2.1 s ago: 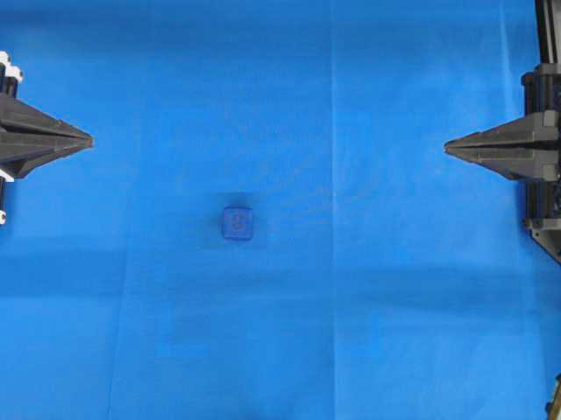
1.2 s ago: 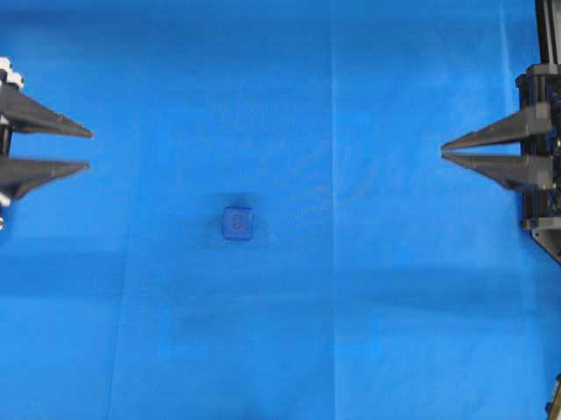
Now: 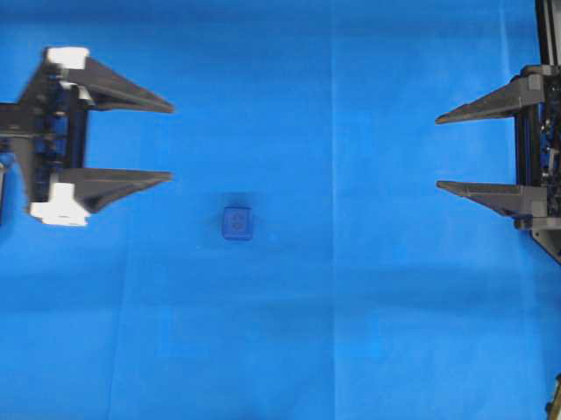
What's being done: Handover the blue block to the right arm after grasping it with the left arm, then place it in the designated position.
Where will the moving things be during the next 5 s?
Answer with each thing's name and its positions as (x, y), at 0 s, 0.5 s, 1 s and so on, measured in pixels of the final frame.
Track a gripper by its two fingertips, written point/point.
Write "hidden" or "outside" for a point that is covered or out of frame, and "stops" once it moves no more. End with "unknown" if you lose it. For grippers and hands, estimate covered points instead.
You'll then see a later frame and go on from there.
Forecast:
robot's left gripper: (173, 103)/(165, 185) (244, 124)/(240, 201) (250, 139)/(247, 213) (239, 164)/(234, 239) (237, 170)/(232, 244) (236, 172)/(231, 246) (235, 172)/(231, 246) (234, 175)/(229, 248) (247, 196)/(245, 260) (250, 209)/(249, 267) (246, 209)/(246, 264)
robot's right gripper: (449, 193)/(442, 112) (448, 193)/(441, 112) (448, 193)/(441, 112) (444, 194)/(437, 115) (442, 195)/(435, 116) (441, 195)/(435, 115) (441, 195)/(435, 116) (441, 195)/(434, 116) (439, 196)/(432, 117) (433, 198)/(427, 120) (430, 198)/(424, 121)

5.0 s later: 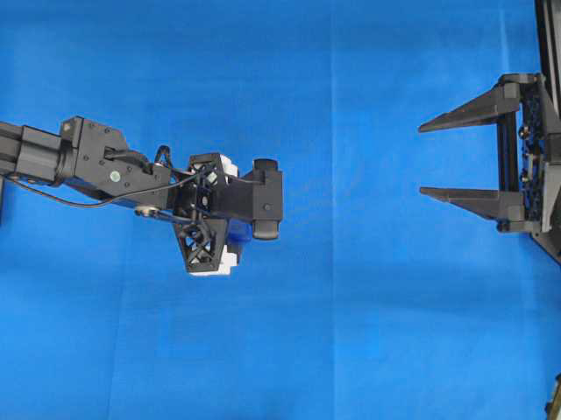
blue block: (238, 223) (238, 220) (237, 220) (231, 216) (224, 205) (215, 196) (210, 192) (210, 191) (211, 191) (224, 182) (218, 169)
robot's left gripper: (246, 210)/(246, 264) (246, 217)/(246, 247) (242, 217)/(242, 248) (239, 212)/(239, 244) (238, 199)/(236, 236) (223, 184)/(221, 224) (222, 181)/(219, 222) (221, 182)/(218, 223) (222, 181)/(219, 222) (242, 177)/(239, 219) (233, 153)/(228, 198)

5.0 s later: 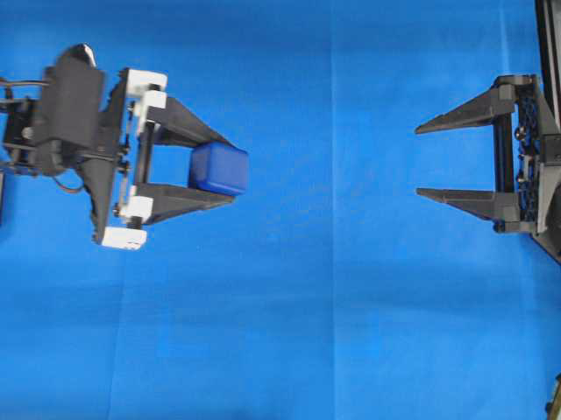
blue block: (218, 169) (202, 158) (201, 156) (201, 155) (201, 155) (201, 155) (201, 152) stops
robot's left gripper: (234, 154)/(229, 199) (219, 140)/(213, 188) (219, 139)/(213, 186) (218, 138)/(213, 186) (218, 138)/(213, 186) (218, 138)/(212, 186) (218, 136)/(213, 183) (218, 134)/(213, 181) stops
robot's right gripper: (427, 200)/(421, 123) (427, 200)/(421, 123) (427, 204)/(425, 123) (432, 196)/(446, 147) (432, 192)/(449, 156) (433, 195)/(452, 158) (433, 195)/(452, 158) (427, 196)/(444, 160) (361, 195)/(365, 157) (262, 191)/(247, 153) (202, 189)/(178, 150)

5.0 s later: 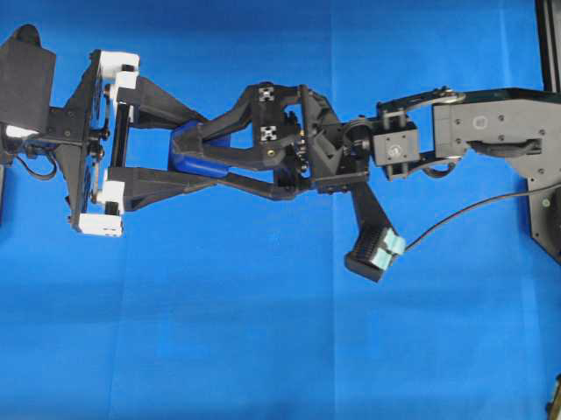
blue block: (199, 150) (198, 148) (198, 147) (198, 146) (209, 145) (238, 143) (272, 143) (306, 142) (326, 136) (333, 133) (334, 133)
robot's left gripper: (217, 132)/(212, 179) (216, 130)/(212, 177) (216, 129)/(211, 176) (217, 117)/(210, 190) (217, 112)/(209, 196) (213, 111)/(205, 196) stops
robot's right gripper: (202, 189)/(178, 150) (198, 181)/(177, 150) (196, 176)/(180, 152) (196, 175)/(180, 148) (195, 174)/(180, 145) (253, 170)/(241, 139) (304, 165)/(297, 132) (304, 171)/(298, 123) (319, 164)/(316, 111) (322, 162)/(320, 110) (323, 162)/(321, 110)

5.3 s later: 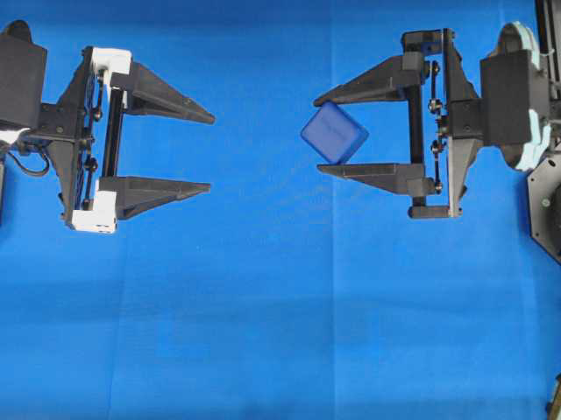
blue block: (334, 133) (337, 138) (347, 154) (347, 164) (325, 176) (277, 192) (250, 201) hidden hidden hidden (267, 211)
robot's right gripper: (323, 162)/(321, 111) (323, 162)/(321, 111) (334, 180)/(333, 134) (345, 189)/(345, 144) (312, 206)/(311, 165) (263, 220)/(263, 184) (232, 232)/(234, 199) (226, 236)/(228, 204) (225, 247)/(229, 193) (227, 240)/(232, 189) (257, 220)/(262, 163)

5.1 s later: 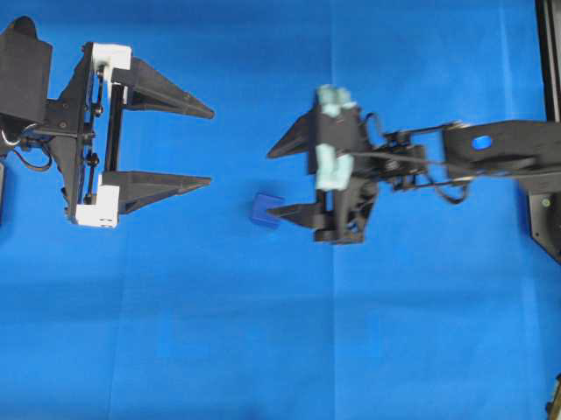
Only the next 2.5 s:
robot's right gripper: (265, 217)/(270, 159) (330, 187)/(333, 121) (365, 178)/(366, 108) (366, 179)/(364, 106) stops

